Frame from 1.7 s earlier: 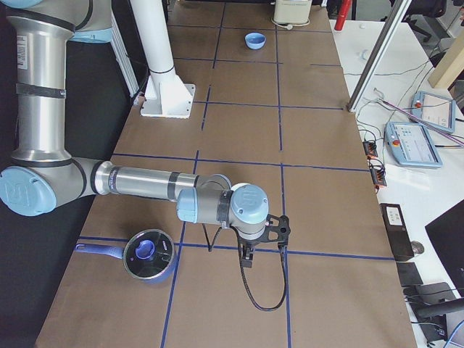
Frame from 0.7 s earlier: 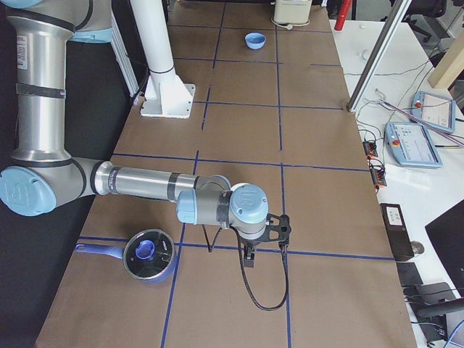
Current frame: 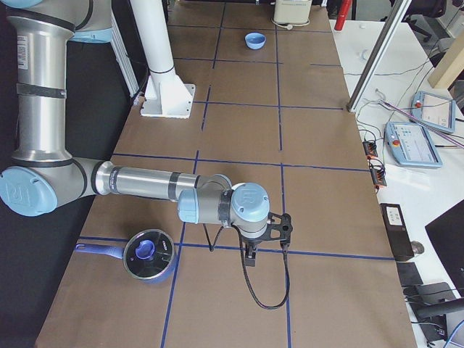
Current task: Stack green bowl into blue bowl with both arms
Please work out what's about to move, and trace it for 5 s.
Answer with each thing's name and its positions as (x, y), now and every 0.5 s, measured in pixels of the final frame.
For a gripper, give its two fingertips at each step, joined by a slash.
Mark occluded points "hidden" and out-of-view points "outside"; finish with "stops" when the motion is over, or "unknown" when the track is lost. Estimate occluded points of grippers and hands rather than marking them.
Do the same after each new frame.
blue bowl: (255, 41) (255, 41) (255, 41) (255, 41) (255, 41) (255, 41) (258, 45) (269, 62) (265, 82) (261, 96) (260, 99)
robot's left gripper: (259, 1)/(259, 5) (255, 19)/(255, 23) (253, 29)/(254, 34) (254, 34)/(254, 39) (253, 37)/(254, 41) (252, 39)/(252, 39) (256, 40)/(256, 40) (265, 60)/(265, 60) (260, 86)/(260, 86) (256, 93)/(256, 94) (254, 93)/(256, 95)
robot's right gripper: (255, 231)/(252, 258) (258, 228)/(255, 255) (259, 223)/(256, 250) (259, 222)/(256, 249) (259, 222)/(256, 249) (262, 220)/(260, 247) (262, 220)/(260, 247) (263, 219)/(260, 246) (263, 218)/(260, 246) stops

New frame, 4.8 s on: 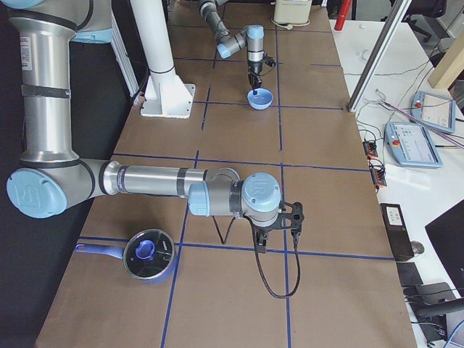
green bowl: hidden hidden (244, 202) (244, 202) (244, 202) (244, 202) (246, 194) (248, 184) (257, 164) (266, 137) (264, 114)
robot's left gripper: (255, 94)/(256, 95) (256, 86)/(261, 90) (263, 63)/(271, 67) (266, 45)/(273, 48) (265, 31)/(269, 37) (263, 26)/(266, 32) (262, 26)/(266, 32) (262, 26)/(265, 32) (262, 22)/(264, 29) (262, 14)/(261, 21) (262, 8)/(259, 16)
robot's right gripper: (266, 217)/(263, 245) (267, 216)/(264, 243) (266, 210)/(264, 236) (261, 197)/(257, 220) (253, 194)/(249, 214) (248, 202)/(243, 222) (245, 208)/(242, 221) (242, 206)/(242, 207) (252, 181)/(251, 182) (268, 148)/(268, 149) (266, 110)/(266, 111)

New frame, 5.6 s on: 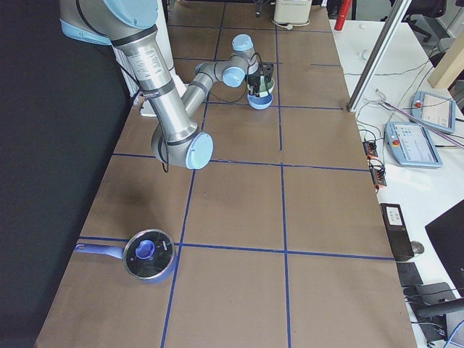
green bowl: (262, 86) (261, 89) (261, 92) (260, 94) stops
robot's left gripper: (262, 9)/(259, 17) (262, 10)/(259, 17) (262, 10)/(259, 17) (262, 10)/(260, 17) (262, 10)/(260, 17) (262, 9)/(260, 17) (264, 3)/(263, 11) (263, 1)/(262, 9) outside/(262, 4) outside outside
robot's right gripper: (258, 96)/(258, 97) (258, 99)/(258, 99) (258, 99)/(258, 99) (258, 99)/(258, 100) (259, 95)/(257, 101) (265, 89)/(260, 104) (272, 102)/(271, 117) (270, 155)/(275, 174) (263, 199)/(266, 223) (261, 210)/(263, 235) (258, 213)/(260, 238)

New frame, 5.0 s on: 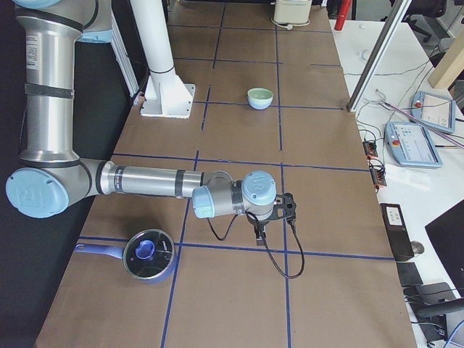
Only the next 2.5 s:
robot's right gripper: (258, 213)/(260, 238) (257, 216)/(259, 241) (257, 224)/(255, 251) (255, 228)/(252, 255) stops

